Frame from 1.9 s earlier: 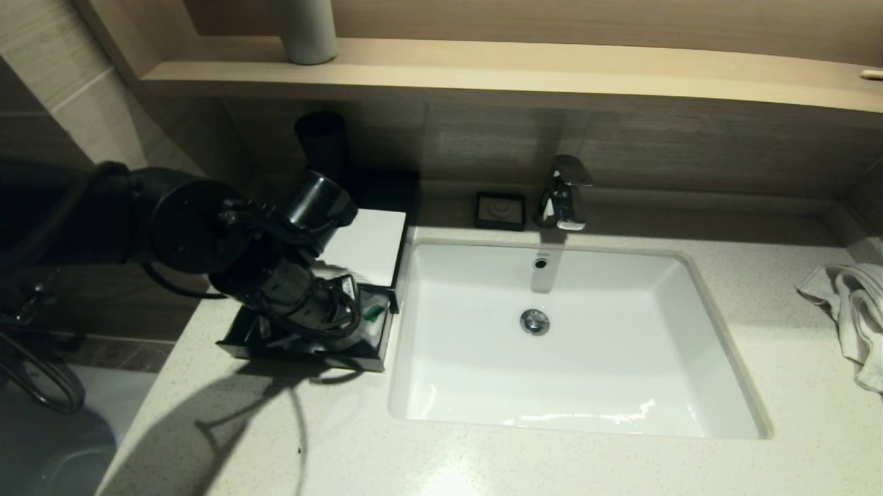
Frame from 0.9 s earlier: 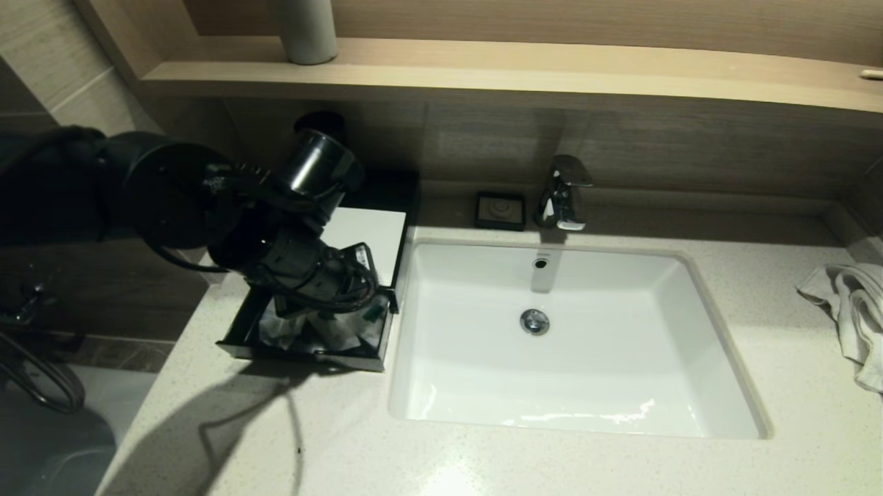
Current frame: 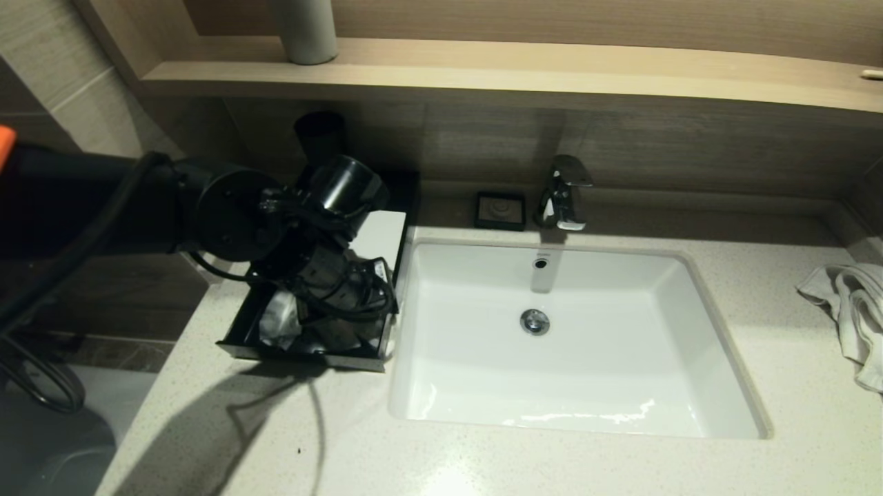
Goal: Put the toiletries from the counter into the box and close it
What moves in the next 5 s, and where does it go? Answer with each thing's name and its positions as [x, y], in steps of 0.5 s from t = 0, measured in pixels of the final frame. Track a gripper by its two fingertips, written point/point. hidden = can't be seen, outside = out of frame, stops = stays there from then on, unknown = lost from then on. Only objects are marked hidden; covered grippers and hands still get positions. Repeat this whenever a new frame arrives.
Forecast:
black box drawer: [312, 318] [312, 318] [312, 318] [312, 318] [312, 318] [312, 318] [312, 318] [312, 318] [312, 318] [314, 311] [317, 301]
robot's left gripper: [367, 307]/[368, 306] [372, 304]/[373, 303] [371, 307]/[373, 306] [367, 311]/[368, 310] [362, 304]/[364, 304] [346, 298]/[348, 298] [311, 348]/[313, 348] [314, 374]/[316, 374] [334, 371]/[336, 371] [346, 359]/[348, 359] [351, 344]/[353, 343]

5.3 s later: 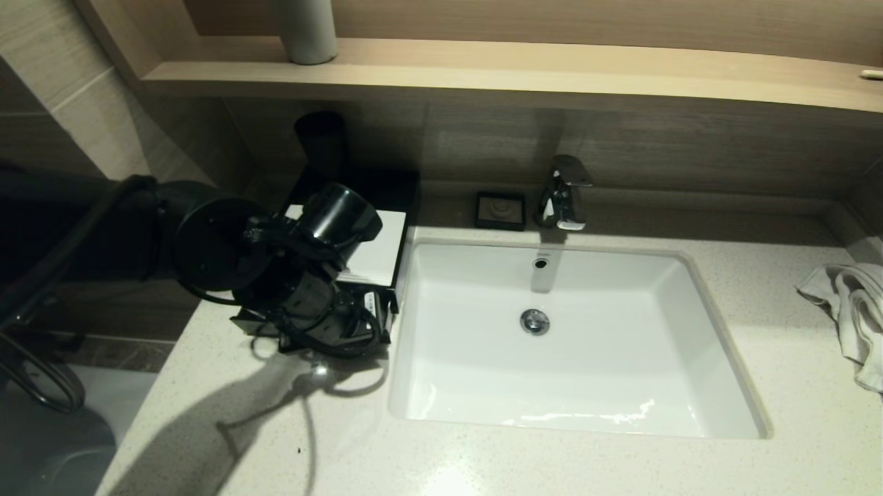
black box drawer: [319, 295] [323, 284] [326, 276] [329, 268] stops
robot's left gripper: [353, 336]/[355, 336] [353, 323]/[355, 323] [353, 308]/[355, 307] [350, 298]/[352, 298] [354, 290]/[355, 290] [332, 305]/[334, 305] [257, 322]/[259, 322] [137, 319]/[140, 319] [16, 334]/[19, 334] outside outside

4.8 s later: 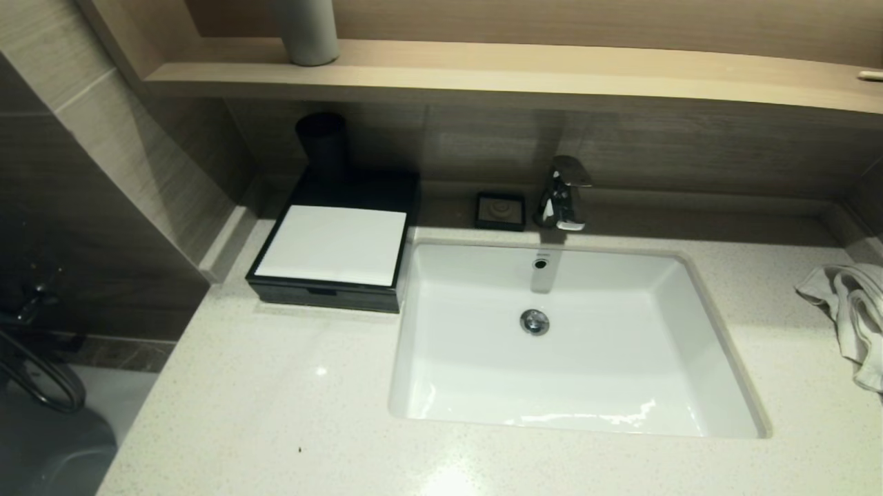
robot's left gripper: outside outside outside outside outside [40, 210]/[43, 210] [162, 139]/[165, 139] [191, 84]/[193, 84] [199, 64]/[202, 64] [226, 82]/[228, 82] [269, 82]/[271, 82]

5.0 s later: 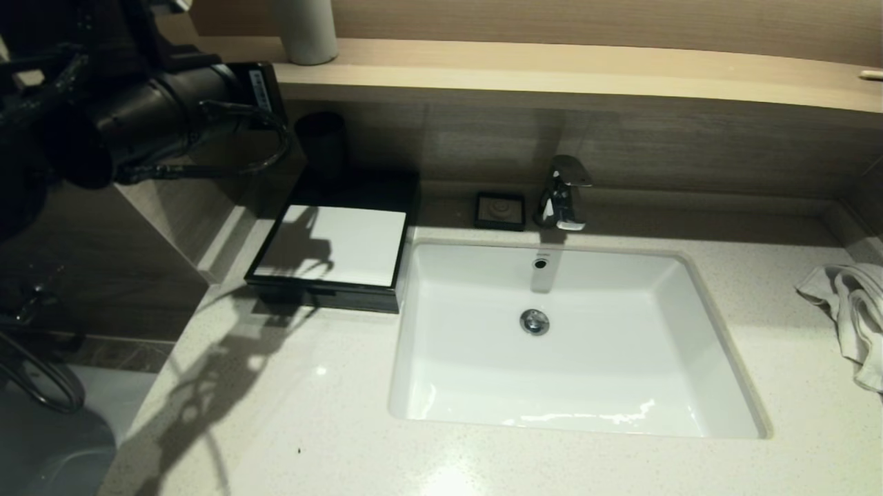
grey cup: [305, 19] [305, 19] [305, 19] [305, 19] [305, 19] [305, 19] [305, 19] [305, 19] [301, 19] [297, 13] [282, 8]
robot's left gripper: [269, 82]/[271, 82] [256, 68]/[290, 67] [237, 45]/[306, 43] [245, 46]/[325, 45] [248, 32]/[334, 37] [255, 18]/[341, 23] [266, 25]/[349, 30] [267, 33]/[349, 37] [281, 33]/[333, 36] [279, 24]/[329, 27] [263, 7]/[315, 8]

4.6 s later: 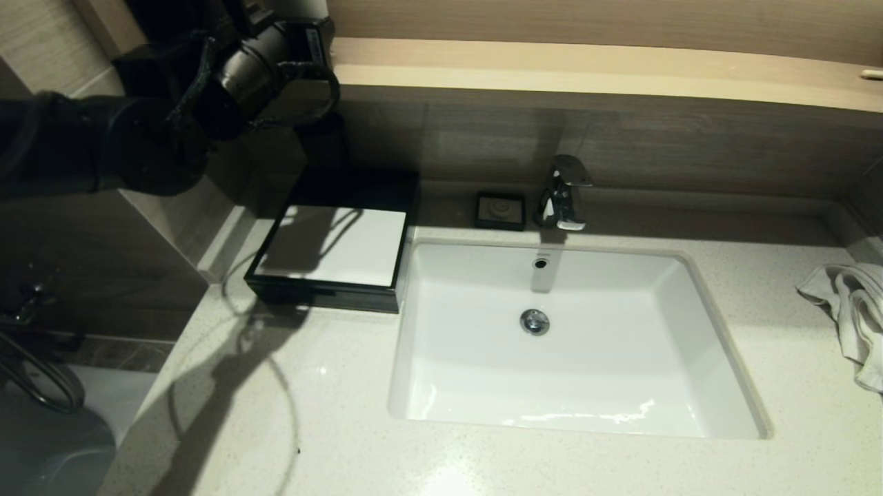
grey cup: [297, 11] [278, 8] [251, 10] [217, 64] [204, 143] [226, 209] [260, 236] [293, 212] [315, 203] [337, 192] [352, 180]
robot's left gripper: [277, 22]/[327, 24] [258, 4]/[312, 6] [232, 28]/[288, 29] [208, 100]/[265, 102] [199, 188]/[255, 189] [211, 258]/[265, 264] [247, 262]/[298, 266] [281, 237]/[329, 238] [300, 229]/[345, 230] [323, 219]/[366, 219] [338, 208]/[379, 208]

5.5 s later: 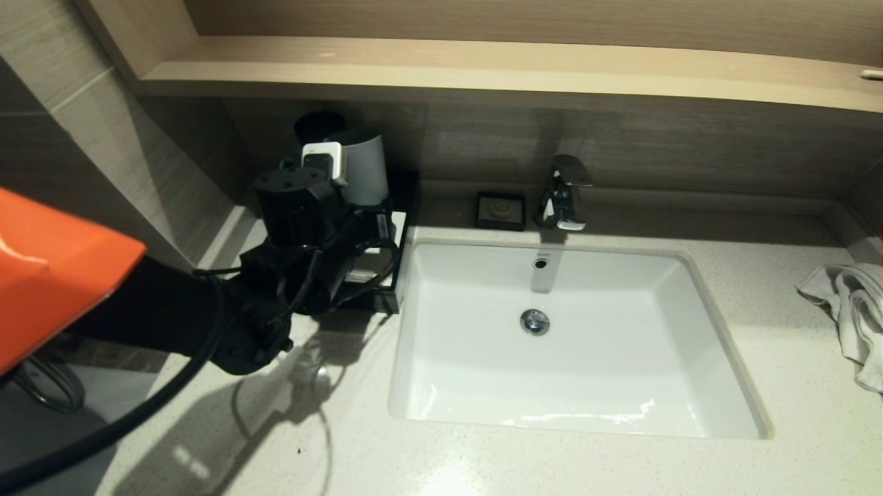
grey cup: [363, 171] [365, 167] [368, 163] [371, 158] [376, 154] [378, 150] [379, 150] [378, 149] [377, 149] [375, 148] [375, 155]
robot's left gripper: [348, 199]/[388, 198] [354, 190]/[394, 191] [357, 186]/[396, 189] [360, 182]/[398, 184] [365, 177]/[403, 179] [366, 176]/[403, 178] [367, 173]/[403, 175] [367, 171]/[403, 173] [367, 171]/[402, 173] [364, 170]/[399, 172] [358, 169]/[405, 172]

